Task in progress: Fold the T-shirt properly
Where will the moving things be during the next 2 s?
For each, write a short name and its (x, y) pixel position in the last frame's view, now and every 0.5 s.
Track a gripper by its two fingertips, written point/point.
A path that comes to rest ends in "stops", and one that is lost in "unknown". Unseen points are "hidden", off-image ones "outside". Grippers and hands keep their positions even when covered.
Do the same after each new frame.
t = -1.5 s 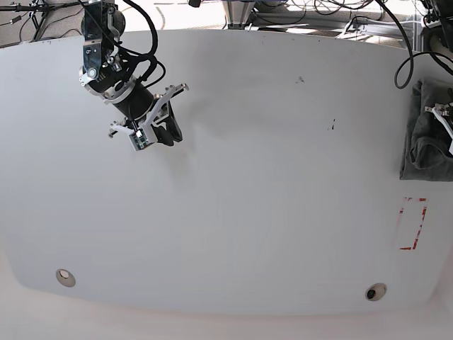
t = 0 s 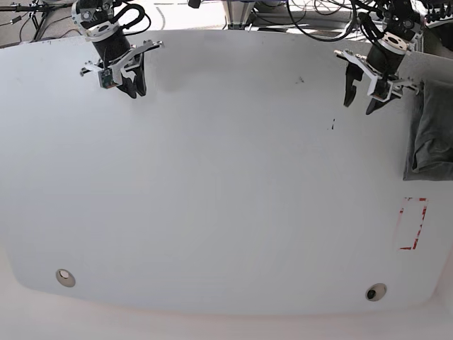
robot's left gripper: (365, 112)/(346, 104) (345, 16)/(328, 9) outside outside outside
robot's right gripper: (140, 95)/(134, 97) (147, 27)/(141, 28) outside outside outside

